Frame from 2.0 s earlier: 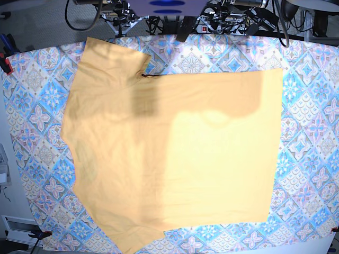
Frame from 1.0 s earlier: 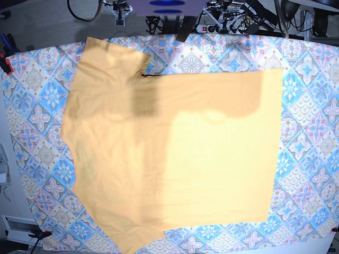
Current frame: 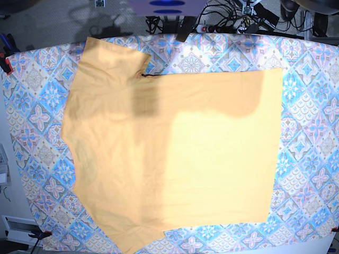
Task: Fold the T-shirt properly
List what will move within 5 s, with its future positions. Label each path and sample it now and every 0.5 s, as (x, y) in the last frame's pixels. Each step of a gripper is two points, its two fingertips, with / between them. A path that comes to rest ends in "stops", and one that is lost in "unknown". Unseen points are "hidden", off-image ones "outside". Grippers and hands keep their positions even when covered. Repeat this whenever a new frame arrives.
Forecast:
robot's left gripper: outside (243, 8)/(243, 8) (242, 11)/(242, 11) (246, 19)/(246, 19) (252, 33)/(251, 33) (263, 48)/(262, 48) (285, 66)/(283, 65) (264, 66)/(258, 66) (265, 73)/(261, 76) (270, 69)/(267, 73) (272, 71)/(270, 75)
robot's right gripper: outside outside outside (89, 10)/(89, 10) (86, 30)/(86, 30) (93, 40)/(93, 40) (93, 42)/(93, 42) (93, 46)/(92, 46) (91, 43)/(91, 43) (91, 46)/(91, 46) (90, 46)/(90, 46)

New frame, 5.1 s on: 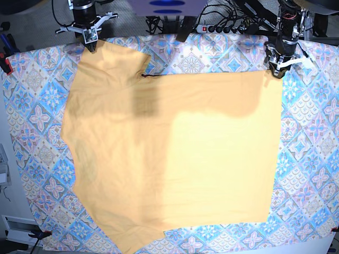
yellow T-shirt: (166, 145) (166, 145) (166, 145) (166, 145) (166, 145) (166, 144) (169, 138) (176, 129) (176, 130) (177, 131) (178, 139)
robot's left gripper: (272, 73)/(269, 77) (265, 76)/(265, 76) (265, 75)/(265, 76) (265, 75)/(265, 76) (265, 75)/(265, 76) (265, 75)/(265, 75) (265, 56)/(265, 57) (274, 49)/(274, 49) (278, 60)/(278, 61) (280, 78)/(279, 79) (280, 88)/(280, 89)
robot's right gripper: (90, 46)/(90, 46) (90, 46)/(89, 46) (91, 34)/(82, 38) (89, 37)/(81, 42) (93, 39)/(86, 43) (88, 47)/(88, 47) (84, 39)/(83, 39) (72, 28)/(72, 28) (73, 50)/(72, 50) (71, 74)/(71, 74) (77, 91)/(77, 91)

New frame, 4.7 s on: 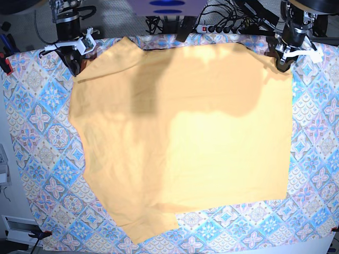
yellow T-shirt: (177, 131) (179, 145) (181, 156) stops
robot's left gripper: (274, 70)/(274, 70) (288, 100)/(288, 100) (293, 119)/(293, 119) (281, 133)/(281, 133) (280, 123)/(276, 128) (274, 110)/(271, 114) (273, 82)/(271, 88) (275, 92)/(274, 98) (273, 100)/(273, 101) stops
robot's right gripper: (72, 72)/(72, 72) (77, 107)/(77, 107) (80, 131)/(79, 131) (89, 134)/(88, 134) (93, 136)/(84, 140) (86, 105)/(77, 109) (86, 96)/(77, 101) (86, 94)/(78, 99) (83, 92)/(74, 97) (85, 87)/(78, 93) (82, 97)/(76, 102)

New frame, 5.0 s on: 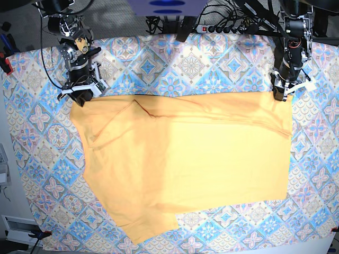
yellow T-shirt: (180, 156) (179, 151) (173, 134) (169, 118) (171, 114) stops
robot's left gripper: (272, 100)/(272, 100) (270, 94)/(270, 94) (267, 71)/(267, 71) (266, 57)/(266, 57) (267, 50)/(267, 50) (269, 49)/(267, 54) (270, 43)/(268, 47) (275, 38)/(273, 42) (287, 78)/(285, 82) (292, 118)/(288, 123) (299, 138)/(295, 142)
robot's right gripper: (82, 97)/(76, 102) (81, 90)/(81, 90) (63, 66)/(63, 67) (63, 52)/(62, 52) (63, 49)/(62, 49) (58, 49)/(55, 53) (46, 44)/(42, 47) (33, 53)/(28, 55) (38, 74)/(34, 77) (67, 111)/(62, 114) (84, 130)/(79, 133)

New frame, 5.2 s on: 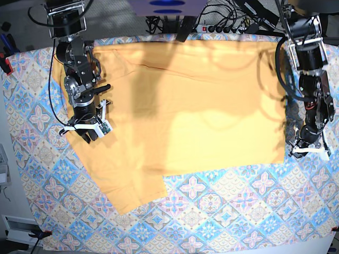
yellow T-shirt: (170, 114) (170, 114) (170, 114) (170, 114) (170, 113) (168, 112) (166, 110) (165, 107) stops
robot's left gripper: (296, 148)/(291, 152) (288, 147)/(283, 151) (287, 138)/(282, 143) (278, 141)/(273, 145) (272, 139)/(272, 139) (263, 127)/(262, 127) (271, 119)/(270, 119) (280, 109)/(280, 109) (282, 102)/(282, 102) (286, 98)/(285, 98) (284, 98)/(283, 98)
robot's right gripper: (88, 135)/(83, 138) (91, 133)/(86, 135) (92, 132)/(87, 135) (92, 131)/(87, 134) (92, 131)/(87, 134) (91, 147)/(81, 152) (89, 157)/(75, 165) (92, 159)/(83, 163) (88, 165)/(78, 170) (99, 150)/(89, 156) (99, 148)/(89, 153)

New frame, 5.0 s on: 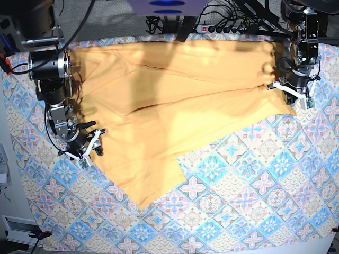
robot's left gripper: (284, 98)/(283, 98) (280, 99)/(280, 99) (280, 98)/(279, 98) (280, 100)/(279, 100) (278, 101)/(277, 101) (278, 100)/(277, 100) (277, 98)/(277, 98) (274, 97)/(274, 97) stops
robot's right gripper: (99, 148)/(89, 153) (98, 149)/(88, 153) (97, 145)/(96, 146) (89, 137)/(89, 137) (92, 149)/(81, 153) (94, 144)/(86, 148) (89, 145)/(89, 145) (95, 151)/(85, 154) (97, 153)/(87, 156) (99, 143)/(94, 145) (103, 135)/(102, 136)

